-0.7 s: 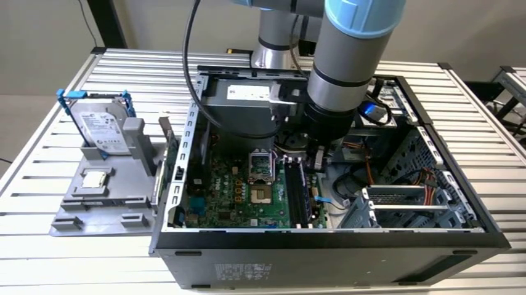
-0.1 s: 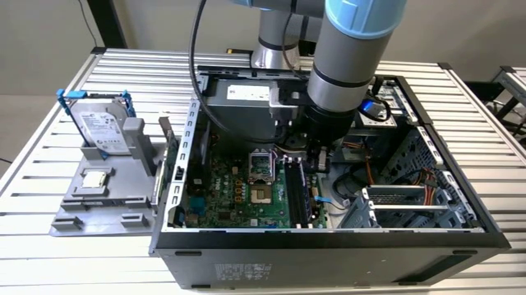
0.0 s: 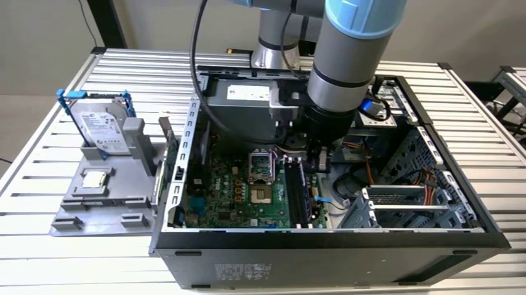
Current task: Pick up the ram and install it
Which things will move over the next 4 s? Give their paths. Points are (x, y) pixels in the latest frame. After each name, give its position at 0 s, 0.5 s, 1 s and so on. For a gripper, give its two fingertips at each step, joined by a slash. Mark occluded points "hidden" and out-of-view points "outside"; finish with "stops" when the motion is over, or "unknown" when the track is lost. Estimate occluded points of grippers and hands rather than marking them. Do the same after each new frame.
gripper: (308, 171)/(308, 171) (309, 176)/(309, 176) (307, 183)/(307, 183) (307, 186)/(307, 186) (308, 187)/(308, 187) (310, 181)/(310, 181) (313, 173)/(313, 173) (315, 168)/(315, 168) (315, 168)/(315, 168)

